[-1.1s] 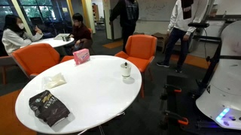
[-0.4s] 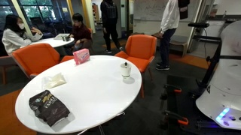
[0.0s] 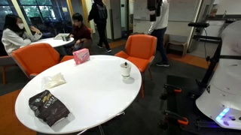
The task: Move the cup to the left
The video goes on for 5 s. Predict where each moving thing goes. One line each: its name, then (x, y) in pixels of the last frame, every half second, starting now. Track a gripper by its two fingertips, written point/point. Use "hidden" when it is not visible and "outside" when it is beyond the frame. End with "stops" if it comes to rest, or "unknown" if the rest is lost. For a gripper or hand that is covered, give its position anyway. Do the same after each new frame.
white paper cup with marker: (126, 70) (126, 70) (126, 70) (126, 70) (126, 71) (126, 71) (126, 71) (120, 72) (111, 76) (106, 79) (105, 80)
gripper: (157, 17)/(153, 21) (134, 33)/(127, 37) (128, 48)/(121, 53) (129, 57)/(123, 63) (127, 62)/(121, 68) (125, 69)/(121, 74) (125, 72)/(124, 73) (119, 73)/(119, 73) (109, 78)/(109, 79) (105, 82)/(105, 82) (104, 82)/(104, 82)

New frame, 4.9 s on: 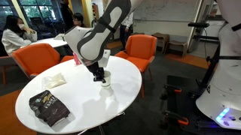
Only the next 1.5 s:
gripper: (104, 82)/(104, 82) (103, 77)/(102, 80) (103, 75)/(100, 83) (107, 65)/(103, 74)

